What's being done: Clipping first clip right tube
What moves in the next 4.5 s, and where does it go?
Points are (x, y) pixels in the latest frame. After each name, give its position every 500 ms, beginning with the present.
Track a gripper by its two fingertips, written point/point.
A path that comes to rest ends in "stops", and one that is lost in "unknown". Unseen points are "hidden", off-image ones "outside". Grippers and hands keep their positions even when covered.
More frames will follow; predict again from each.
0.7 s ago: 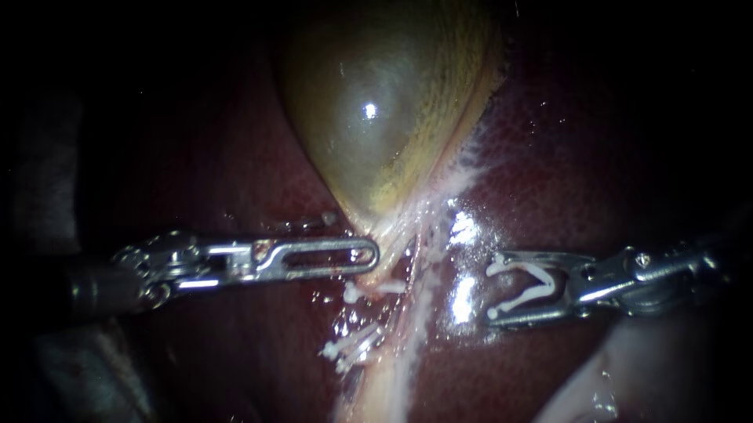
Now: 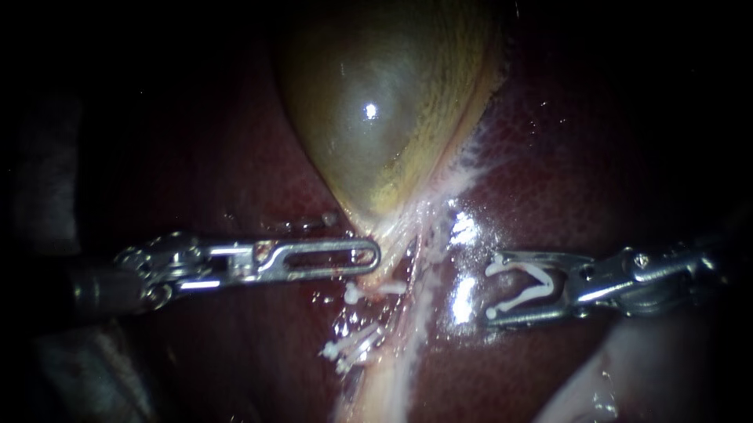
white surgical clip: (522, 287) (496, 293) (470, 299) (453, 307) (438, 312) (425, 315) (409, 315) (391, 316) (377, 331) (376, 330)
yellow-green gallbladder: (387, 103) (383, 103) (378, 102) (375, 102) stops
closed white surgical clip: (375, 290) (363, 287) (351, 284) (343, 282) (337, 281) stops
left gripper: (380, 251)/(378, 257) (366, 247)/(364, 253) (353, 243)/(350, 249) (344, 240)/(341, 247) (337, 238)/(335, 245) stops
right gripper: (492, 258)/(487, 323) (468, 268)/(460, 326) (444, 277)/(432, 329) (426, 289)/(413, 332) (412, 297)/(398, 335) (401, 301)/(385, 335) (388, 300)/(371, 334) (372, 303)/(354, 337) (358, 321)/(342, 351) (352, 329)/(346, 343)

